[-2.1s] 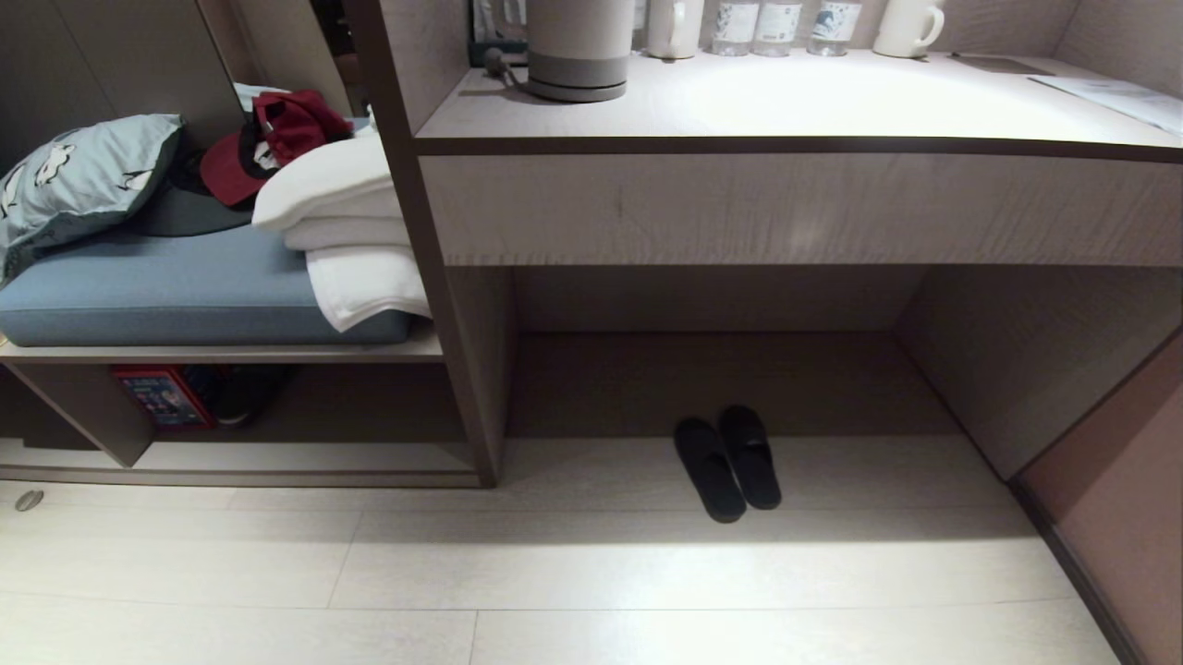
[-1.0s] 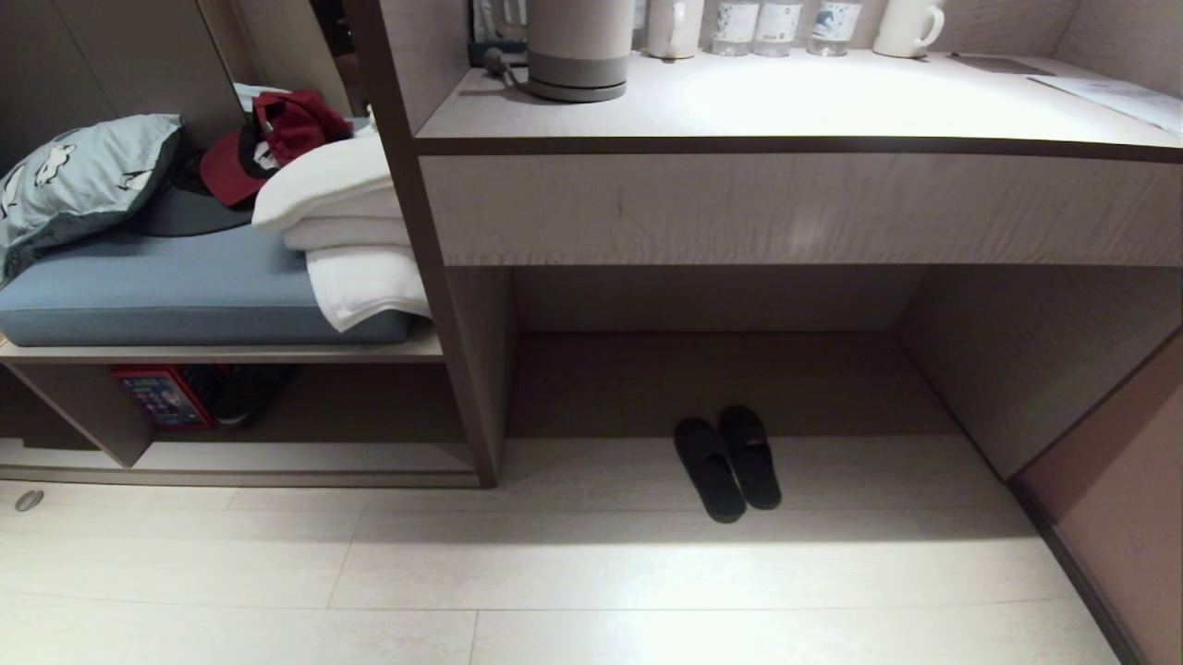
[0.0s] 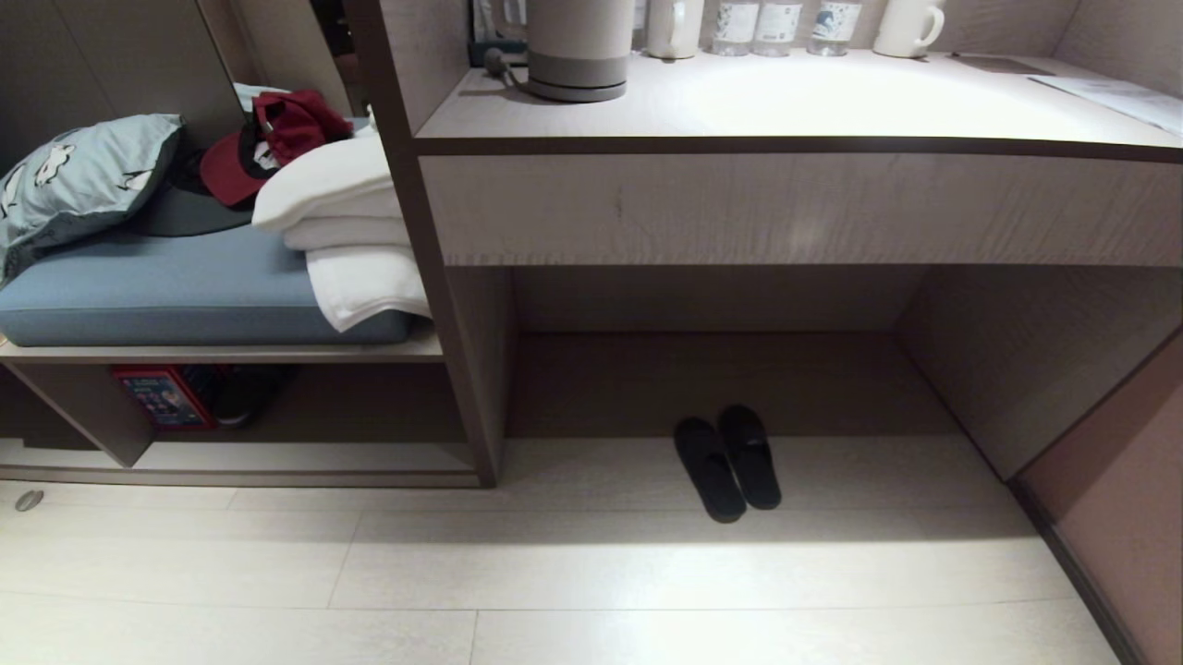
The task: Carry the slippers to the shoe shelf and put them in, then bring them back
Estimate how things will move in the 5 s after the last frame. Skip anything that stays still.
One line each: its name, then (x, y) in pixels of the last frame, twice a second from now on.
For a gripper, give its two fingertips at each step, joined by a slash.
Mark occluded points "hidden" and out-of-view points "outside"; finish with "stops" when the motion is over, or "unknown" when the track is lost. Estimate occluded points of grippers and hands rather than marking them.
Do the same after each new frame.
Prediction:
dark slipper: (708, 469) (708, 469) (708, 467) (712, 449) (717, 421) (723, 390) (732, 361) (741, 330) (757, 296) (775, 260) (800, 220)
dark slipper: (750, 456) (750, 456) (751, 454) (755, 436) (762, 408) (769, 377) (781, 345) (796, 312) (819, 276) (844, 239) (879, 196)

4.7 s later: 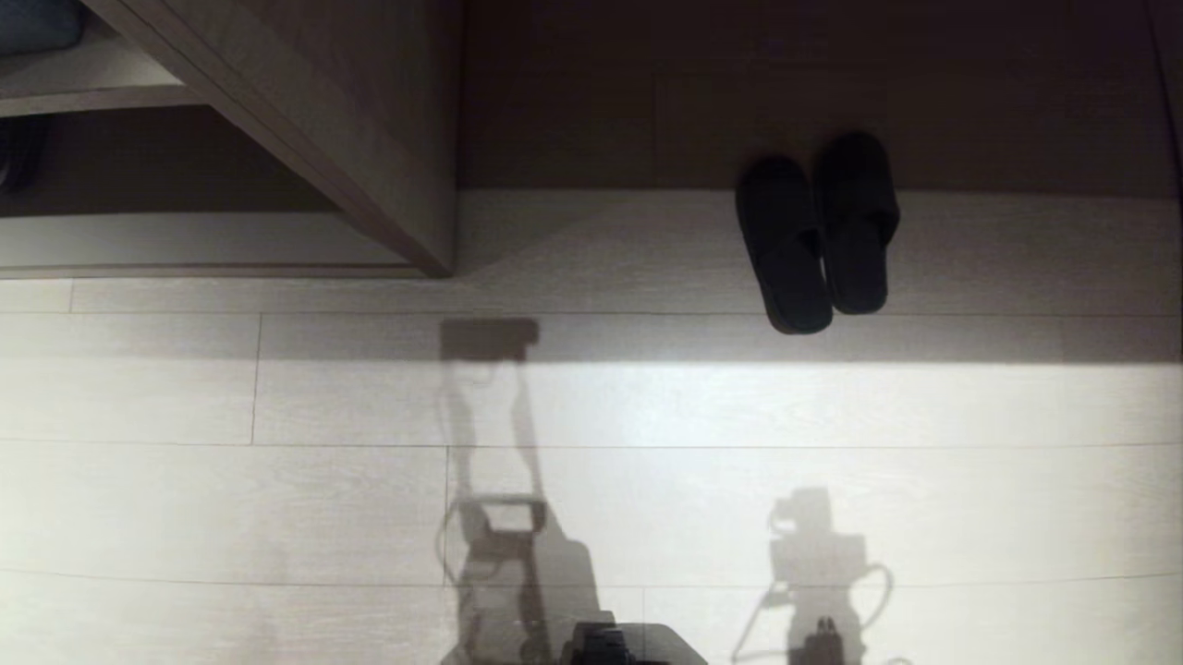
dark slipper: (784, 244) (813, 199) (846, 153) (886, 111) stops
dark slipper: (856, 222) (899, 174) (946, 126) (997, 87) stops
robot's right gripper: outside outside outside outside outside outside outside outside outside (1125, 401)/(1129, 401) (1068, 329)/(1072, 328)

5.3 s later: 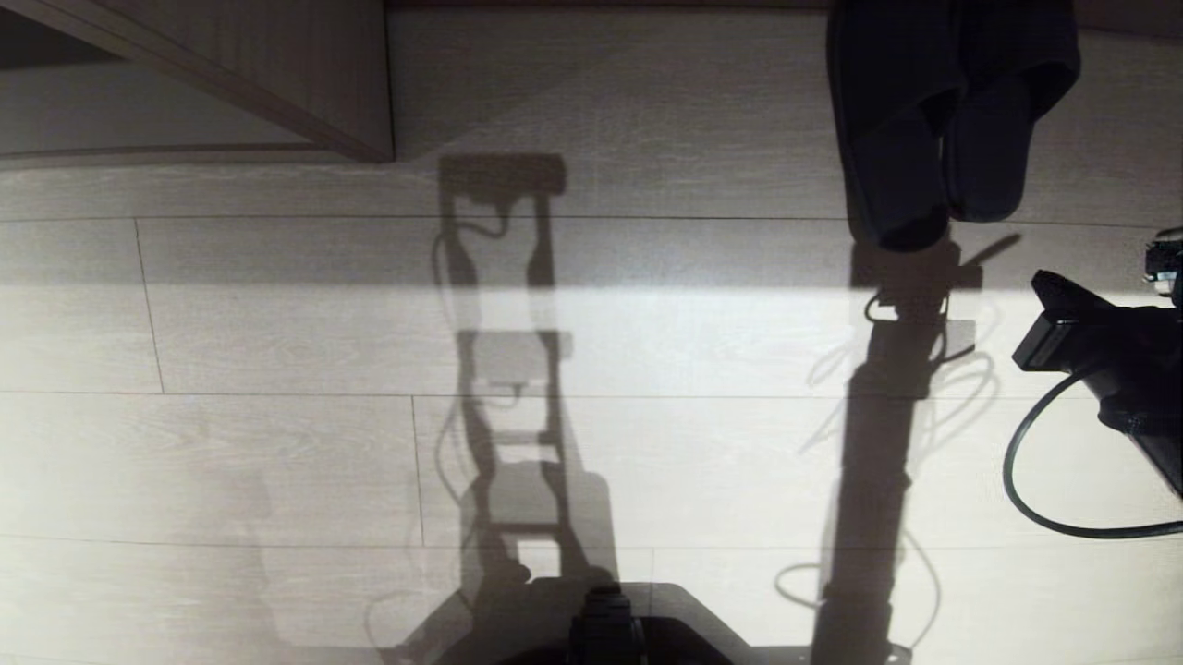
dark slipper: (893, 107) (893, 107) (893, 107) (893, 107) (893, 107) (893, 107) (893, 107) (893, 104) (895, 95) (898, 91) (912, 89)
robot's right gripper: (1043, 287)/(1046, 287) (1002, 235)/(1036, 236) (973, 210)/(1056, 210) (955, 175)/(1053, 176) (926, 164)/(1025, 165) (914, 134)/(1013, 137) (915, 104)/(1014, 107) (917, 72)/(1017, 77) (913, 60)/(1014, 65) (914, 55)/(1014, 61) (946, 53)/(994, 56)

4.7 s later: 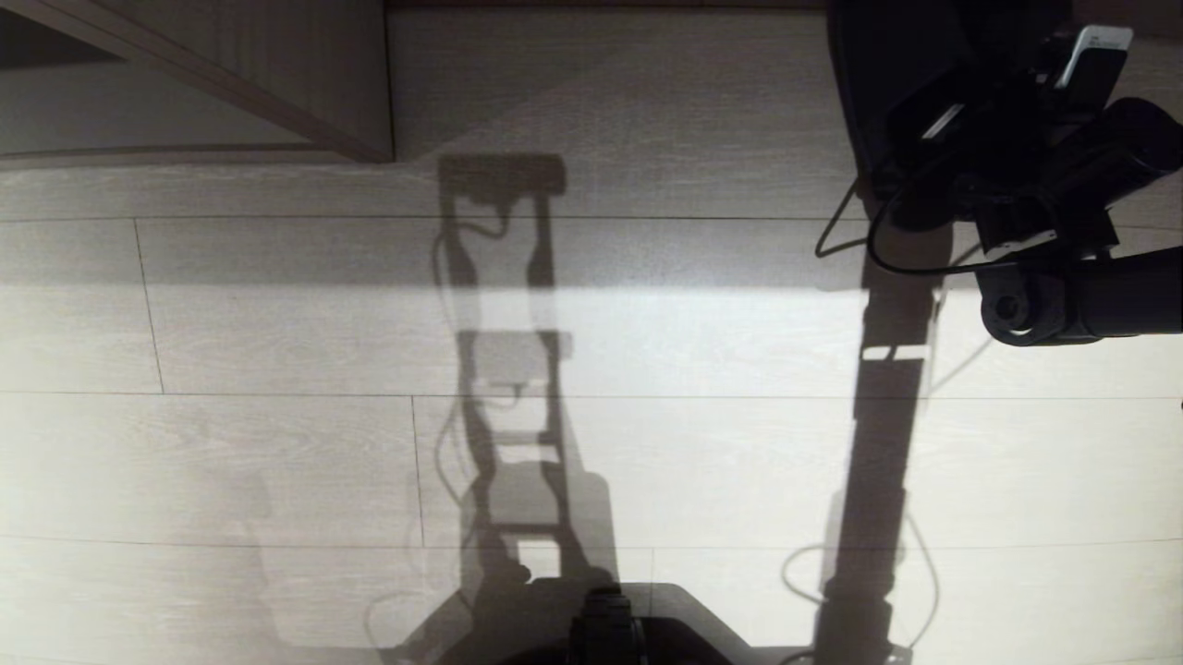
dark slipper: (902, 91) (921, 87) (930, 85) (994, 83) (1028, 177) (1059, 278) (1091, 379) (1129, 500) (1116, 573) (1105, 624) (1096, 637)
dark slipper: (1006, 72) (1012, 69) (1020, 66) (1090, 66) (1115, 142) (1138, 224) (1161, 305) (1175, 400) (1167, 490) (1162, 556) (1160, 577)
robot's right gripper: (928, 54)/(1007, 58) (970, 53)/(973, 53) (973, 50)/(976, 50) (1035, 20)/(1038, 20) outside (1038, 194)/(1041, 194) (1118, 321)/(1122, 321) outside outside outside outside

